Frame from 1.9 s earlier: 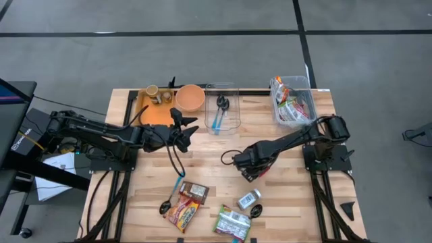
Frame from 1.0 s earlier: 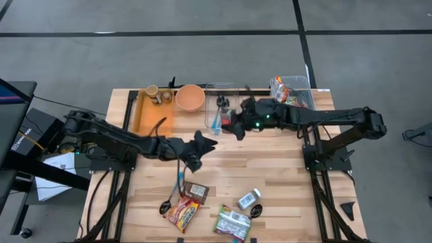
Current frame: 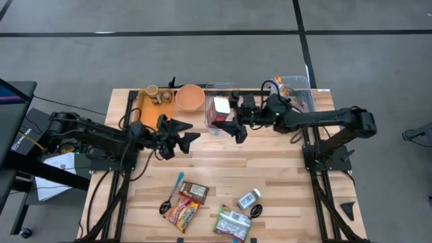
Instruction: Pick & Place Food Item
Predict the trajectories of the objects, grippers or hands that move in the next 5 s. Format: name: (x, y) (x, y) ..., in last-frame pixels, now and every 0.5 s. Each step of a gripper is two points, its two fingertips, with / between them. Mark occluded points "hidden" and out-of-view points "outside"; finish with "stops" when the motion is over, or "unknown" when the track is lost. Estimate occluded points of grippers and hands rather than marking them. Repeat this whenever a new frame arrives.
red spice tin: (218, 113) (215, 115) (213, 120) (217, 131) (220, 140) (218, 140) (215, 141) (214, 143) (216, 148) (218, 153) (218, 156)
robot's left gripper: (194, 127)/(201, 136) (195, 125)/(207, 128) (195, 132)/(208, 131) (196, 144)/(209, 139) (194, 150)/(207, 150) (194, 154)/(207, 152) (193, 139)/(199, 150) (203, 143)/(208, 151) (211, 137)/(210, 154) (221, 138)/(213, 157) (224, 143)/(216, 158)
robot's right gripper: (212, 119)/(211, 105) (209, 113)/(202, 101) (215, 128)/(203, 115) (220, 142)/(206, 130) (225, 149)/(209, 138) (223, 153)/(208, 142) (211, 147)/(204, 132) (213, 153)/(205, 138) (216, 157)/(209, 144) (219, 164)/(210, 150) (220, 166)/(211, 152)

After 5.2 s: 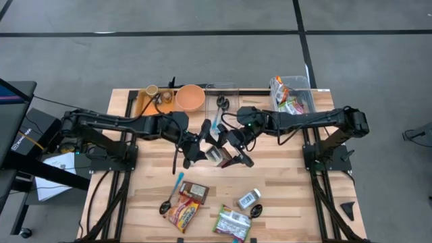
red spice tin: (218, 156) (217, 153) (199, 127) (178, 98) hidden hidden (144, 122) (145, 126) stops
robot's left gripper: (223, 146)/(217, 156) (221, 144)/(217, 152) (199, 115)/(199, 124) (168, 86)/(172, 94) (145, 106)/(149, 112) (142, 115)/(146, 121) (144, 117)/(146, 124) (143, 122)/(145, 129) (142, 123)/(142, 131) (142, 114)/(142, 127) (164, 117)/(166, 124)
robot's right gripper: (221, 167)/(212, 154) (221, 167)/(210, 152) (223, 158)/(215, 142) (226, 156)/(222, 142) stops

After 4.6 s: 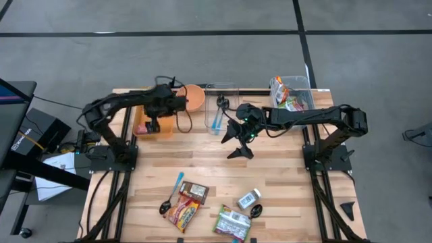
robot's left gripper: (144, 111)/(145, 123) (170, 118)/(171, 125) (186, 127)/(184, 138) (186, 136)/(183, 148) (193, 138)/(189, 151) (194, 136)/(191, 149) (194, 137)/(191, 150) (196, 137)/(193, 150) (196, 137)/(194, 150) (195, 137)/(192, 151) (196, 141)/(192, 154)
robot's right gripper: (227, 158)/(222, 143) (228, 158)/(223, 144) (234, 159)/(231, 146) (246, 173)/(245, 158) (264, 168)/(263, 150) (266, 175)/(264, 158) (261, 188)/(259, 171) (257, 199)/(251, 182) (250, 205)/(242, 188) (248, 211)/(238, 196) (245, 209)/(237, 195)

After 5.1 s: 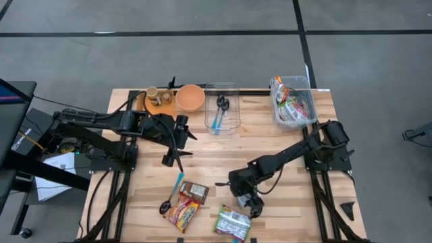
spice jar with white cap: (248, 198) (249, 191) (250, 184) (251, 177) (244, 170) (234, 160) (235, 145) (239, 157) (239, 160) (238, 158) (237, 155)
robot's left gripper: (197, 140)/(192, 154) (197, 140)/(192, 153) (197, 141)/(192, 154) (195, 144)/(190, 157) (191, 146)/(186, 158) (200, 149)/(196, 161) (208, 137)/(207, 153) (224, 134)/(219, 154) (236, 146)/(223, 165) (241, 148)/(227, 167) (243, 150)/(229, 168)
robot's right gripper: (244, 206)/(237, 192) (236, 185)/(233, 171) (235, 182)/(237, 169) (237, 181)/(238, 171) (232, 174)/(232, 166) (227, 164)/(227, 154) (230, 148)/(232, 136) (238, 165)/(236, 152) (239, 170)/(237, 157) (239, 170)/(237, 158) (237, 164)/(235, 151)

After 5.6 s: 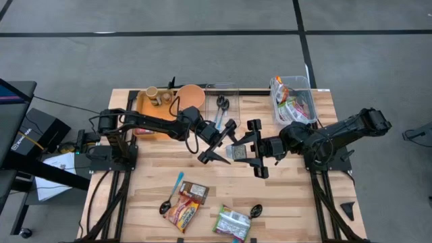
spice jar with white cap: (236, 152) (236, 152) (231, 143) (224, 132) (186, 115) hidden hidden hidden hidden hidden hidden
robot's left gripper: (242, 150)/(230, 164) (240, 151)/(233, 160) (242, 154)/(235, 162) (216, 125)/(215, 134) (177, 105)/(173, 112) (158, 98)/(152, 104) (155, 103)/(148, 109) (152, 104)/(146, 110) (147, 100)/(141, 106) stops
robot's right gripper: (235, 159)/(233, 146) (235, 159)/(233, 147) (234, 165)/(230, 139) (246, 158)/(242, 134) (246, 146)/(244, 124) (245, 137)/(245, 115) stops

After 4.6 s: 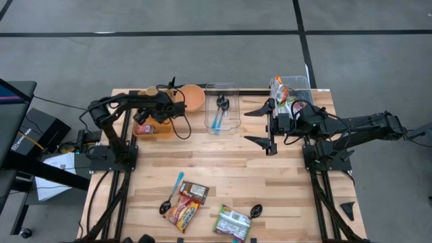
robot's left gripper: (145, 100)/(139, 106) (144, 100)/(138, 105) (145, 102)/(139, 108) (145, 100)/(137, 110) (147, 99)/(139, 109) (169, 106)/(163, 118) (190, 124)/(191, 140) (193, 127)/(194, 144) (196, 151)/(193, 168) (184, 181)/(178, 196) (185, 194)/(180, 204)

